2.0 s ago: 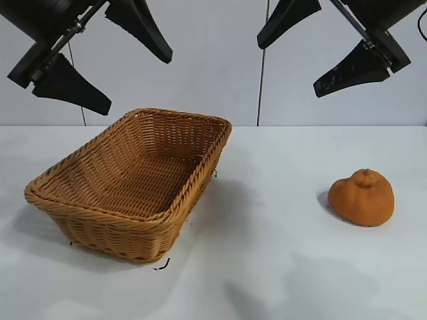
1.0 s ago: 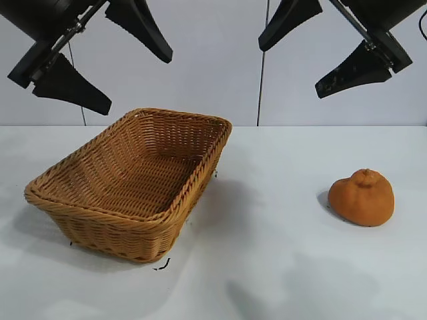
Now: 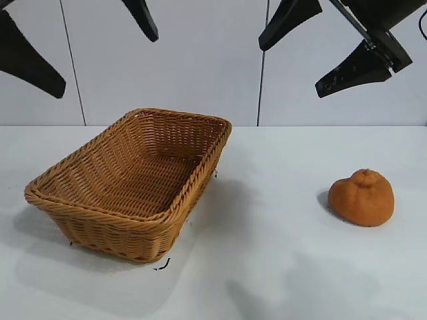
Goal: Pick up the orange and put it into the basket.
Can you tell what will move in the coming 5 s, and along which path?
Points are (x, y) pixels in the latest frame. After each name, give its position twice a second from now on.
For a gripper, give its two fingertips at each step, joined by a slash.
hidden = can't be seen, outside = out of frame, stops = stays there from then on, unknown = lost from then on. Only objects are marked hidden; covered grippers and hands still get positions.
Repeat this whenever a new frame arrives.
brown wicker basket: (131, 183) (131, 183) (131, 183) (131, 183) (131, 183) (131, 183) (131, 183) (135, 178) (145, 152) (159, 155) (162, 160)
left gripper: (62, 93)/(155, 39) (20, 146)/(105, 93) (23, 194)/(94, 134) (43, 223)/(105, 162) (62, 255)/(115, 198) (72, 254)/(104, 217) (81, 243)/(92, 223) (83, 232)/(90, 216) (69, 190)/(76, 175) (54, 162)/(69, 164) (63, 155)/(78, 160)

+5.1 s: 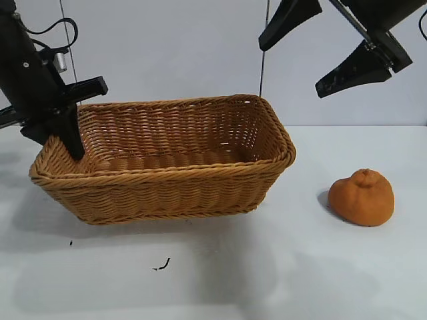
brown wicker basket: (163, 160) (159, 168) (159, 168) (166, 190) stops
left gripper: (65, 154)/(79, 159) (62, 156)/(77, 162) (63, 156)/(78, 162) (75, 180)/(88, 184) (55, 187)/(107, 182) (51, 152)/(114, 136) (4, 110)/(51, 100) (0, 127)/(11, 119) outside outside outside

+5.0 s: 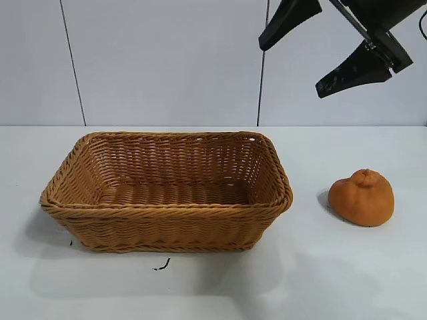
orange with knobby top: (362, 198) (362, 198) (362, 198) (362, 198) (362, 198) (366, 200) (364, 199) (365, 166) (374, 103) (339, 63) (228, 90)
right gripper: (262, 47)/(318, 93) (265, 43)/(323, 86) (342, 55)/(412, 61) (347, 112)/(414, 118) (329, 173)/(392, 180) (330, 194)/(392, 196) (352, 198)/(379, 190) (363, 162)/(385, 148) (372, 99)/(396, 84) (337, 58)/(363, 43) (227, 87)/(250, 73)

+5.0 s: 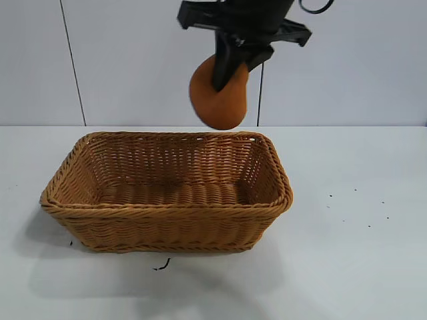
orange with knobby top: (219, 93) (177, 154) (182, 181) (178, 190) stops
right gripper: (218, 90)/(240, 75) (176, 152)/(196, 137) (176, 172)/(200, 160) (159, 103)/(221, 96) (235, 64)/(292, 55) (345, 59)/(406, 57) (360, 69)/(422, 69) (382, 94)/(426, 95) outside outside outside

